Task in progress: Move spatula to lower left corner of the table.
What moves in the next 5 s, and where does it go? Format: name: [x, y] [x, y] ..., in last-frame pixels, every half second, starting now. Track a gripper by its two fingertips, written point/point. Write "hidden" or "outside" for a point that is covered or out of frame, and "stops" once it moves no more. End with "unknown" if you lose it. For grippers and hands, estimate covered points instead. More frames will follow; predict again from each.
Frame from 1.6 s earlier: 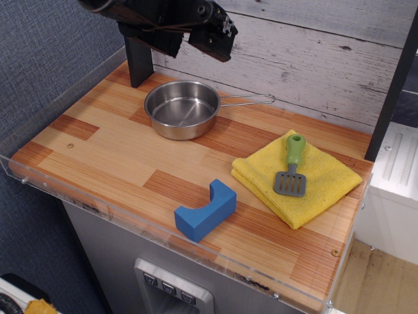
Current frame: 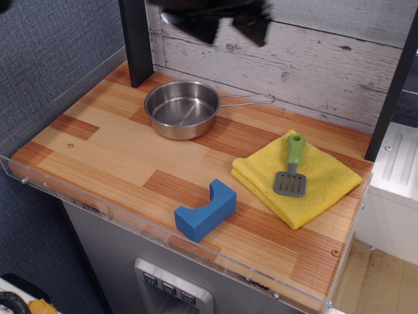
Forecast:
green-handled gray spatula: [292, 166] [292, 166] [292, 167] [292, 168] [291, 169] [295, 167] [298, 166] [304, 167] [320, 148] [318, 115] [249, 73]
folded yellow cloth: [296, 179] [296, 179] [296, 179] [296, 179] [296, 179] [298, 177] [300, 175] [303, 181] stops
black robot gripper: [209, 43]/[261, 45] [241, 71]/[293, 74] [264, 103]/[315, 106] [272, 142]/[323, 144] [280, 181]/[330, 181] [283, 175]/[321, 176] [287, 169]/[312, 171] [294, 169]/[319, 171] [309, 149]/[336, 152] [307, 116]/[336, 118] [237, 75]/[265, 72]

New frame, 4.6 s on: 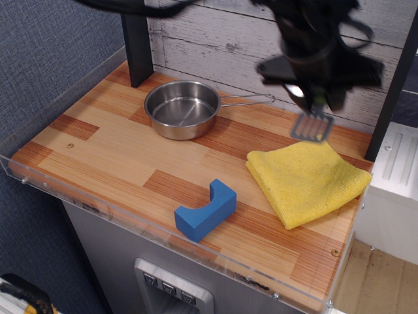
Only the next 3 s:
green-handled gray spatula: [318, 109] [236, 78] [173, 103] [110, 128] [97, 142] [97, 154] [97, 165]
black robot gripper: [307, 109]/[336, 111] [225, 80]/[253, 77] [162, 105]/[189, 101] [100, 130]/[126, 125] [84, 146]/[114, 140] [79, 159]/[115, 153] [74, 173]/[115, 165]

